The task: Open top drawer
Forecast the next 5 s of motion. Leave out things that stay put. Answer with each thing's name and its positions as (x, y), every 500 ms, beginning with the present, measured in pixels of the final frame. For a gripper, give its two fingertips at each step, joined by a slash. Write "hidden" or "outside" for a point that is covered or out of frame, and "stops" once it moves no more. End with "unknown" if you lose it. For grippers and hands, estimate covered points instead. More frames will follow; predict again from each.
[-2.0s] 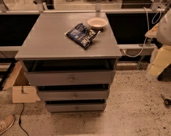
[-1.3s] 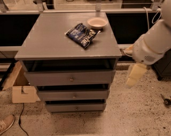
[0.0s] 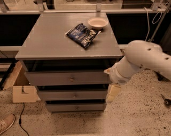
robot gripper with yellow fingers: (108, 102)/(104, 71) (102, 100)/(99, 72) (100, 97)/(97, 70) (99, 95)/(96, 68) (97, 93)/(95, 68) (95, 89)/(94, 70) (94, 83)/(95, 76) (94, 81)/(95, 77) (94, 81)/(95, 78) (95, 84)/(95, 76) (97, 92)/(96, 70)

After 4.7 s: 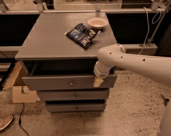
grey wooden drawer: (70, 74) (70, 74) (70, 74) (70, 75) (70, 76) (70, 78) (69, 80) stops
robot gripper with yellow fingers: (95, 86)/(95, 74) (97, 93)/(96, 69) (98, 96)/(96, 69) (98, 95)/(97, 75) (97, 91)/(97, 82) (97, 88)/(97, 85) (98, 92)/(98, 88) (98, 92)/(98, 88) (98, 96)/(97, 85) (98, 101)/(97, 82) (98, 107)/(96, 78)

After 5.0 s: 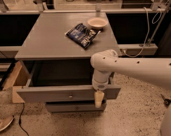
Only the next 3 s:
grey wooden drawer: (69, 81) (69, 82) (69, 84) stops
robot gripper with yellow fingers: (98, 107)/(96, 78) (97, 104)/(97, 88) (97, 103)/(97, 97) (98, 105)/(98, 93) (101, 111)/(100, 82) (105, 110)/(103, 79) (118, 105)/(113, 72)

